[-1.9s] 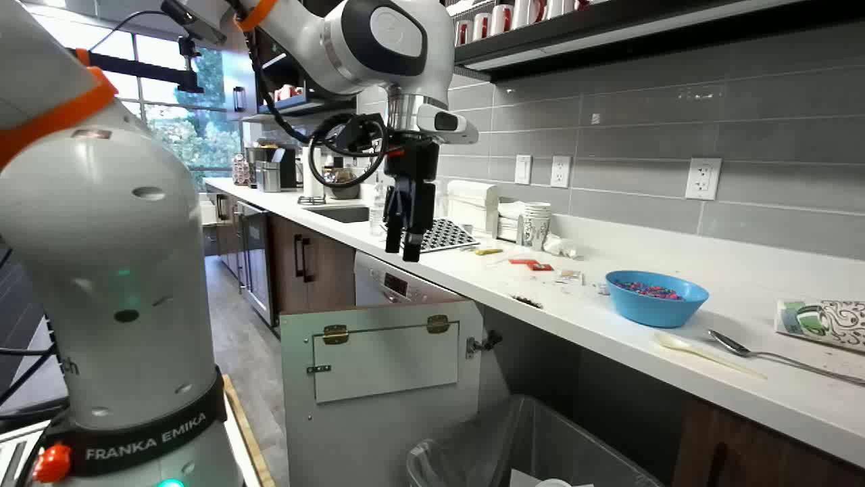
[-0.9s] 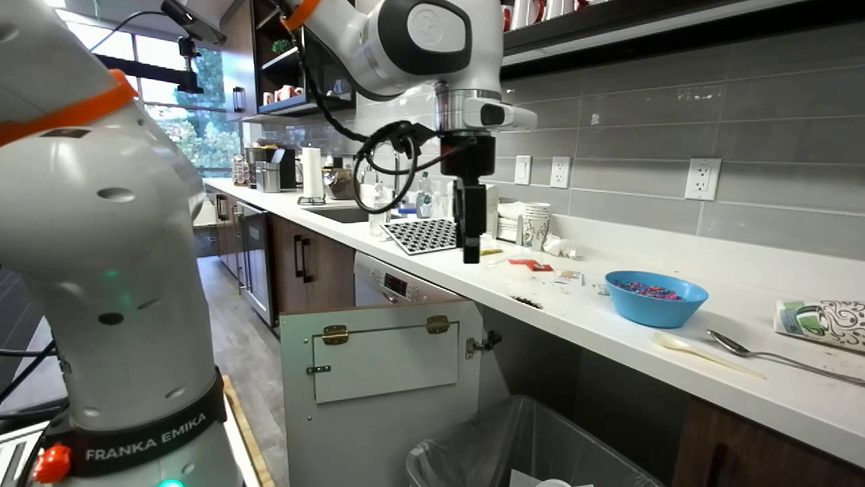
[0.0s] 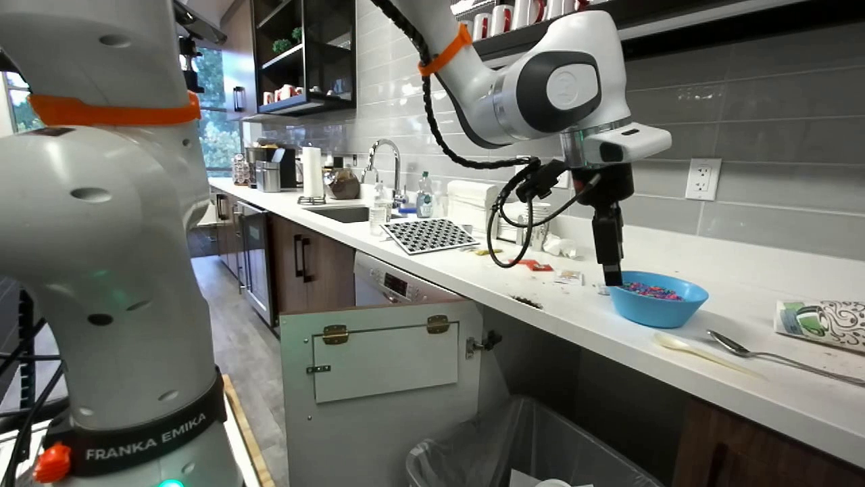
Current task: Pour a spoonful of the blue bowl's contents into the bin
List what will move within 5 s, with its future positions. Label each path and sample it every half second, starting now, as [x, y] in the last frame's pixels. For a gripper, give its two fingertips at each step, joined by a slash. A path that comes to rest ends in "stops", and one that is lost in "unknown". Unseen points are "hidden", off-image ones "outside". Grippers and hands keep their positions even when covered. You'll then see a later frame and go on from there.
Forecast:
cream plastic spoon: [704, 354] [704, 354] [704, 354] [704, 354] [704, 354] [704, 354] [704, 354] [704, 354] [704, 354] [694, 318] [681, 276]
gripper: [616, 283]/[616, 259] [621, 284]/[621, 260] [659, 311]/[653, 290] [685, 340]/[679, 317] [709, 350]/[705, 324] [719, 366]/[715, 341] [720, 369]/[717, 350] [719, 363]/[717, 350] [719, 362]/[718, 358] [730, 351]/[730, 347] [712, 277]/[710, 273]

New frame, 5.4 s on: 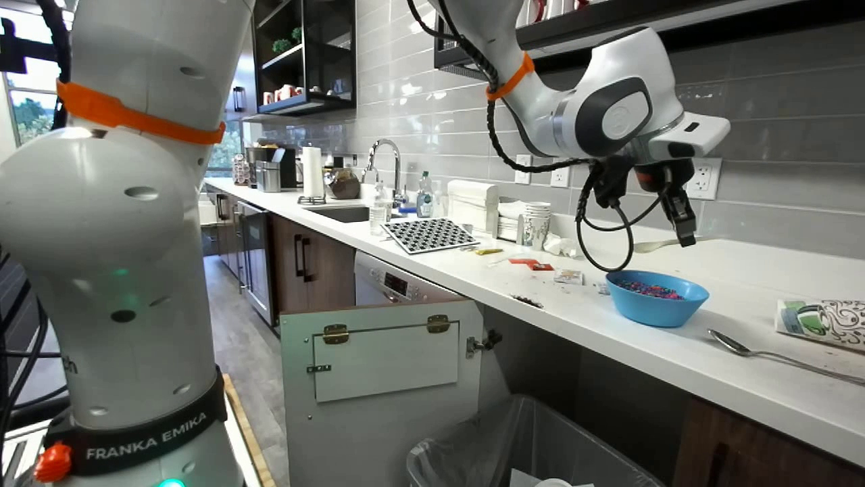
cream plastic spoon: [672, 242] [658, 243] [695, 240] [692, 244] [690, 258] [683, 270] [685, 275] [692, 278] [694, 281] stops
gripper: [687, 244]/[685, 241] [667, 242]/[665, 238] [707, 234]/[703, 230] [702, 247]/[698, 244] [704, 250]/[700, 247] [693, 264]/[690, 261] [697, 274]/[694, 271] [706, 271]/[703, 268] [703, 279]/[699, 276] [701, 286]/[698, 282] [700, 289]/[697, 286]

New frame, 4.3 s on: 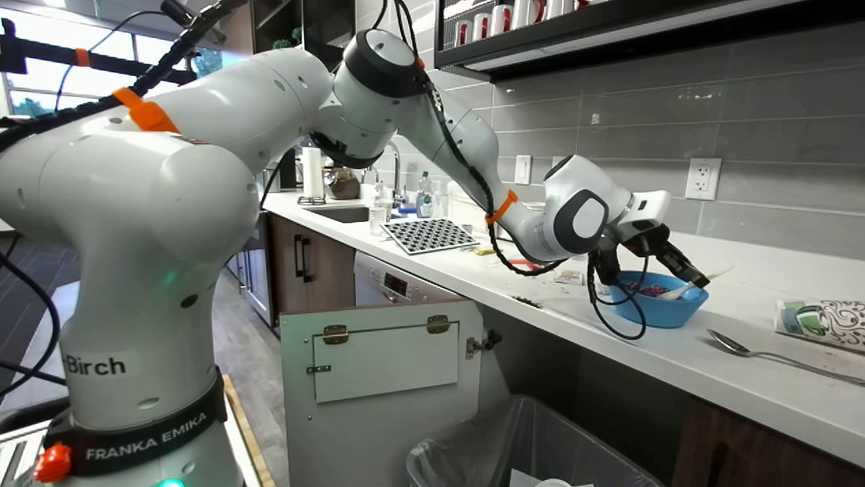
cream plastic spoon: [693, 284] [691, 286] [689, 289] [687, 290] [684, 291] [680, 292] [676, 293] [676, 295] [681, 297] stops
gripper: [702, 283]/[699, 280] [701, 289]/[698, 286] [698, 289]/[695, 286] [696, 290]/[693, 288] [694, 292]/[692, 289] [694, 292]/[691, 289] [689, 293]/[686, 290] [686, 296]/[683, 294] [692, 300]/[689, 298] stops

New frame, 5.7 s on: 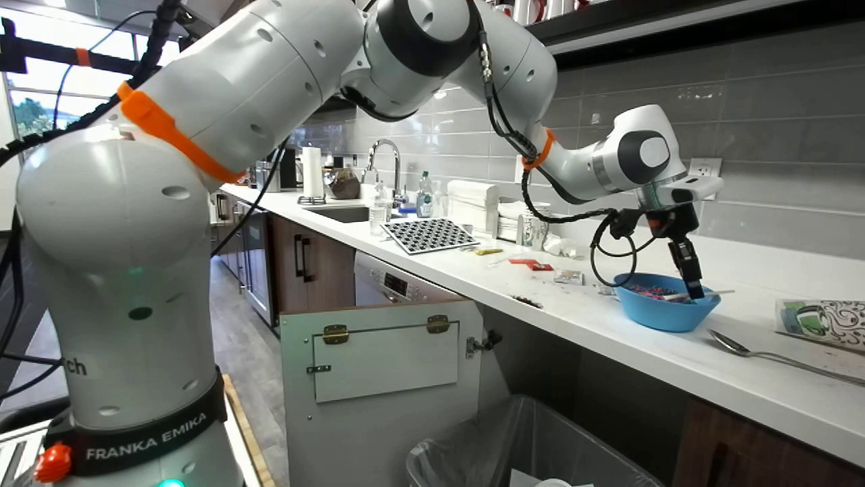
cream plastic spoon: [689, 295] [690, 288] [691, 281] [677, 272] [650, 270] [630, 274] [611, 279] [604, 277] [598, 275] [591, 273] [592, 267]
gripper: [698, 297]/[697, 294] [698, 294]/[696, 291] [706, 284]/[704, 282] [694, 274]/[692, 272] [664, 272]/[663, 270] [641, 273]/[640, 271] [625, 279]/[623, 277] [620, 271]/[617, 269] [613, 267]/[610, 266] stops

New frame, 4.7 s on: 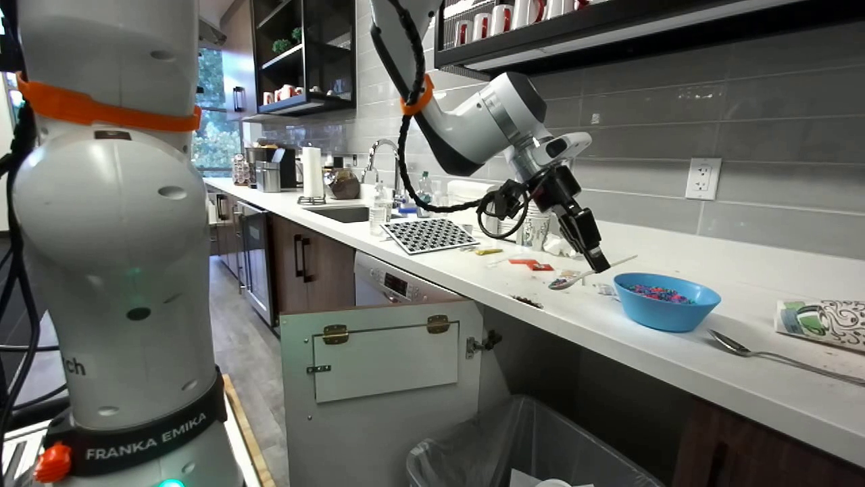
cream plastic spoon: [588, 273] [593, 263] [596, 253] [603, 251] [606, 247] [592, 232] [584, 248] [605, 273] [649, 286] [693, 298] [726, 307]
gripper: [605, 269]/[603, 269] [611, 256]/[609, 258] [613, 244]/[611, 247] [623, 239]/[621, 242] [625, 238]/[624, 241] [607, 220]/[605, 225] [600, 234]/[598, 237] [619, 268]/[616, 268] [659, 288]/[656, 287] [718, 300]/[715, 297] [743, 306]/[739, 303]

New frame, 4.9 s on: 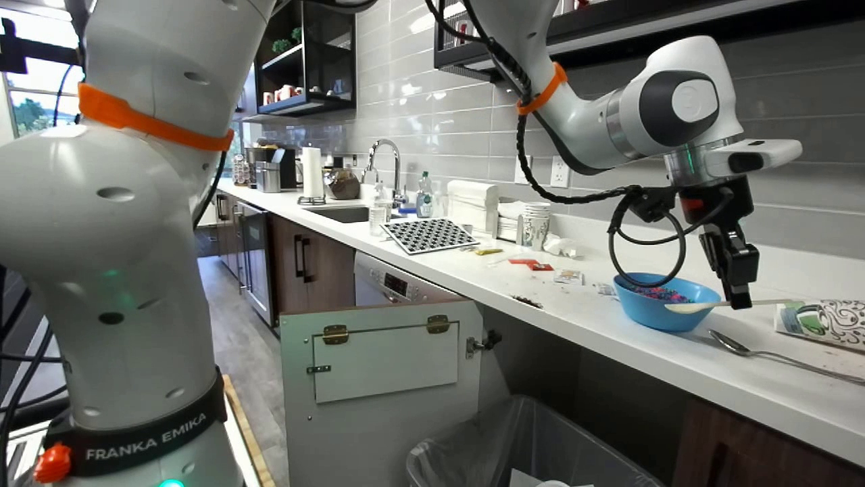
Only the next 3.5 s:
cream plastic spoon: [724, 304] [739, 325] [756, 349] [758, 365] [762, 376] stops
gripper: [743, 308]/[739, 305] [757, 334]/[755, 331] [776, 353]/[776, 349] [775, 373]/[775, 369] [779, 376]/[780, 361] [799, 341]/[793, 317] [787, 282]/[752, 268] [733, 254]/[683, 247]

